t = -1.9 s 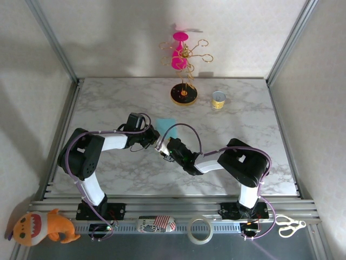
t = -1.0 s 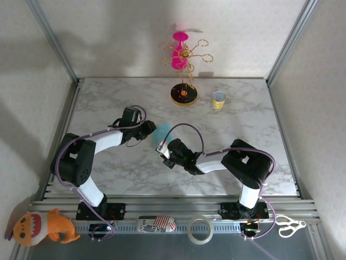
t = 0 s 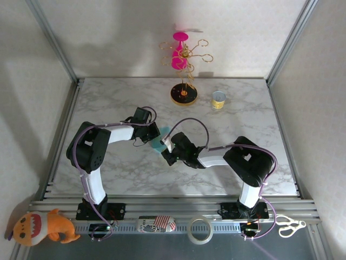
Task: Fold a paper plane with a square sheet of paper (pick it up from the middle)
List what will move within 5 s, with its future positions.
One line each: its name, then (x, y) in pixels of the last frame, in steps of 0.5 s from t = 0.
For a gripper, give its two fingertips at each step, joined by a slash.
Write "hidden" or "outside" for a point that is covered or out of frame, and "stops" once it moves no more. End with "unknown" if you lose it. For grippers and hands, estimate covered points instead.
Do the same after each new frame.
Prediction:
robot's left gripper: (158, 135)/(159, 135) (158, 135)/(159, 135) (159, 135)/(159, 135) (159, 135)/(159, 134) (159, 134)/(159, 134) (159, 134)/(159, 134) (159, 134)/(159, 134) (156, 132)/(158, 131) (150, 137)/(151, 136) (156, 144)/(156, 144) (157, 146)/(157, 146)

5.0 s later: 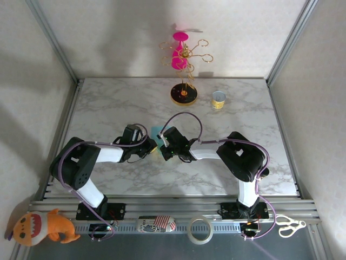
robot's right gripper: (163, 150)/(163, 149) (163, 150)/(163, 149) (162, 150)/(165, 148) (161, 144)/(165, 143) (160, 155)/(161, 155) (162, 157)/(163, 156) (162, 157)/(163, 157) (162, 157)/(163, 157) (161, 154)/(162, 153) (162, 155)/(163, 155) (162, 156)/(164, 156)

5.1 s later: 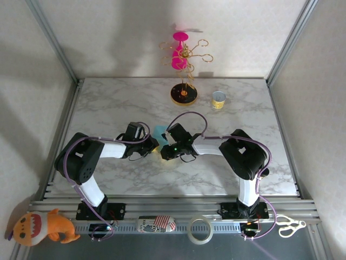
robot's left gripper: (158, 146)/(159, 145) (159, 142)/(159, 142) (159, 145)/(159, 145) (159, 145)/(159, 144) (159, 145)/(159, 144) (159, 145)/(159, 144) (160, 142)/(161, 142) (162, 146)/(162, 145) (159, 144)/(159, 144) (147, 136)/(147, 136) (158, 138)/(159, 138)

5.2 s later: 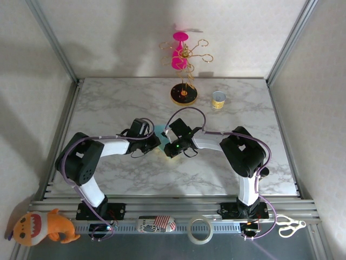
robot's left gripper: (159, 144)/(160, 143) (159, 144)/(159, 144) (158, 143)/(158, 143) (158, 143)/(160, 142) (148, 136)/(153, 131) (151, 141)/(154, 137) (153, 143)/(155, 139) (155, 142)/(158, 140) (156, 142)/(158, 140) (157, 140)/(157, 140) (160, 137)/(160, 137)
robot's right gripper: (167, 154)/(168, 153) (165, 153)/(166, 152) (167, 157)/(167, 157) (171, 159)/(172, 159) (163, 142)/(167, 141) (166, 145)/(169, 144) (166, 144)/(169, 144) (167, 144)/(169, 144) (167, 143)/(169, 143) (167, 143)/(171, 142) (171, 142)/(179, 138)

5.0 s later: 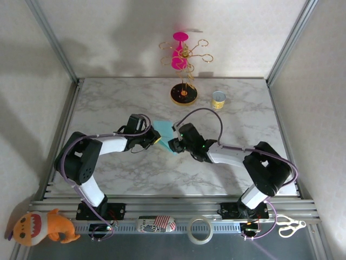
light blue paper sheet: (164, 135) (163, 134) (162, 134) (160, 135) (159, 136) (158, 137) (158, 138) stops
robot's left gripper: (160, 137)/(160, 137) (160, 139)/(160, 139) (159, 139)/(160, 138) (143, 131)/(145, 127) (155, 143)/(156, 141) (155, 142)/(157, 140) (156, 142)/(158, 140) (156, 142)/(158, 139) (156, 142)/(158, 139) (155, 142)/(157, 140) (154, 139)/(156, 137)
robot's right gripper: (171, 142)/(179, 138) (166, 147)/(173, 141) (168, 147)/(171, 144) (169, 146)/(169, 145) (168, 146)/(169, 145) (167, 147)/(168, 146) (167, 148)/(169, 146) (167, 147)/(170, 145) (167, 146)/(169, 144) (167, 147)/(168, 146) (167, 146)/(167, 146)

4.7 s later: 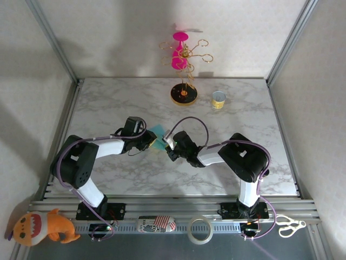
robot's left gripper: (154, 140)/(156, 138) (154, 140)/(156, 138) (155, 141)/(157, 139) (157, 139)/(159, 138) (160, 139)/(161, 138) (161, 138)/(162, 137) (157, 137)/(158, 136) (158, 138)/(159, 137) stops

